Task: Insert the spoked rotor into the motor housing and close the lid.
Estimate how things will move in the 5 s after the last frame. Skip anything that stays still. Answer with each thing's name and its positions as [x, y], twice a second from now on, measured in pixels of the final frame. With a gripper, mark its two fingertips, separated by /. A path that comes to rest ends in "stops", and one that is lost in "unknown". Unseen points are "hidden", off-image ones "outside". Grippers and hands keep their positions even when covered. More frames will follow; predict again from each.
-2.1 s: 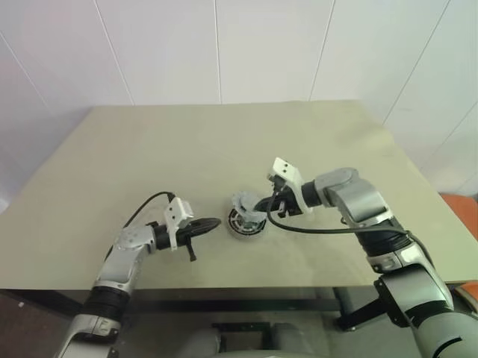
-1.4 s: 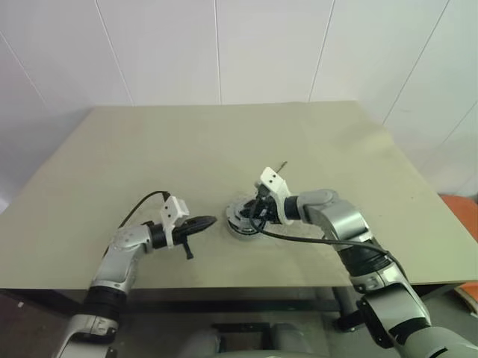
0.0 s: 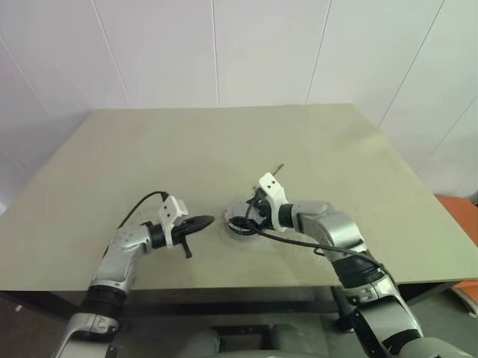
gray round lid: [243, 216] [244, 218] [249, 222] [252, 225] [255, 227] [258, 228] [263, 230] [266, 233] [267, 234] [268, 234] [275, 239]
round motor housing with rotor: [243, 222] [245, 223] [250, 227] [252, 229] [255, 230] [258, 232] [263, 235] [266, 236] [267, 238] [268, 238] [275, 242]
left gripper: [214, 217]/[214, 219] [214, 218]/[214, 220] [213, 209]/[214, 211] [213, 210]/[214, 212] [214, 210]/[215, 213] [225, 213]/[225, 215] [238, 217]/[238, 219] [264, 219]/[264, 222] [270, 230]/[269, 232] [270, 230]/[269, 233] [272, 233]/[271, 236]
right gripper: [229, 220]/[247, 203] [233, 221]/[247, 203] [242, 227]/[251, 208] [244, 232]/[251, 210] [248, 233]/[255, 212] [249, 236]/[255, 213] [256, 238]/[261, 216] [258, 239]/[264, 217] [259, 241]/[265, 218] [258, 246]/[265, 218] [270, 248]/[276, 223]

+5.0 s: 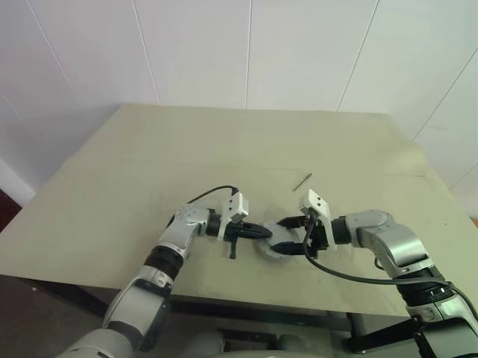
gray round lid: [275, 239] [279, 241] [275, 239] [274, 238] [275, 239] [275, 239] [272, 238] [269, 237] [264, 237] [260, 238] [259, 236]
round motor housing with rotor: [275, 242] [279, 245] [275, 243] [274, 242] [275, 242] [275, 242] [272, 241] [269, 240] [264, 240] [260, 242] [259, 239]
left gripper: [272, 233]/[271, 236] [279, 233]/[278, 236] [279, 233]/[278, 236] [277, 233]/[276, 235] [277, 233]/[276, 236] [278, 233]/[277, 236] [276, 233]/[275, 235] [274, 232]/[273, 234] [278, 231]/[277, 233] [274, 225]/[273, 227] [264, 221]/[263, 223]
right gripper: [270, 248]/[276, 223] [273, 242]/[279, 225] [269, 247]/[275, 223] [266, 243]/[273, 220] [277, 222]/[285, 205] [290, 232]/[300, 225] [283, 238]/[291, 235] [275, 239]/[280, 240] [268, 237]/[274, 242] [266, 238]/[275, 245] [265, 246]/[274, 251]

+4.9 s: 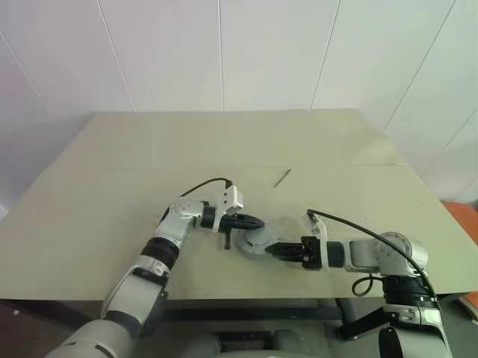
gray round lid: [258, 236] [259, 233] [248, 226] [243, 189] [233, 174] [225, 182] [223, 186] [225, 179] [220, 177] [218, 174] [216, 170]
round motor housing with rotor: [258, 240] [259, 236] [248, 229] [243, 192] [233, 177] [225, 185] [223, 189] [225, 182] [220, 180] [218, 177] [216, 174]
left gripper: [264, 223]/[264, 226] [262, 211]/[261, 213] [230, 177]/[230, 180] [217, 190]/[218, 193] [199, 170]/[198, 178] [209, 173]/[209, 194] [224, 182]/[219, 203] [218, 175]/[214, 189] [212, 178]/[211, 189] [208, 170]/[208, 182] [204, 161]/[205, 175]
right gripper: [264, 249]/[273, 253] [270, 236]/[277, 242] [262, 224]/[267, 231] [258, 187]/[263, 198] [247, 172]/[252, 183] [239, 179]/[244, 189] [236, 182]/[242, 192] [239, 177]/[243, 189] [235, 168]/[238, 182] [231, 164]/[235, 182] [229, 159]/[232, 182]

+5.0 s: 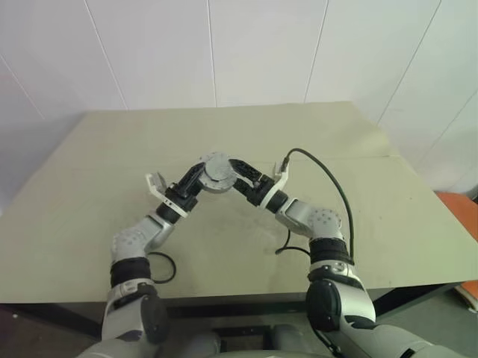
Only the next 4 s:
gray round lid: [217, 171] [183, 161] [142, 167] [129, 179] [130, 187] [135, 189] [137, 188] stops
round motor housing with rotor: [217, 175] [183, 165] [143, 172] [130, 183] [131, 192] [136, 194] [138, 192] stops
left gripper: [205, 162]/[206, 175] [171, 154]/[174, 166] [132, 161]/[135, 172] [120, 172]/[124, 183] [129, 181]/[133, 189] [158, 180]/[173, 183] [183, 171]/[207, 177] [197, 175]/[219, 185] [210, 179]/[230, 194]
right gripper: [229, 160]/[232, 183] [228, 159]/[228, 176] [232, 157]/[232, 173] [235, 157]/[236, 172] [233, 159]/[236, 173] [241, 177]/[254, 178] [257, 191]/[279, 179] [263, 193]/[284, 179] [268, 195]/[289, 179]

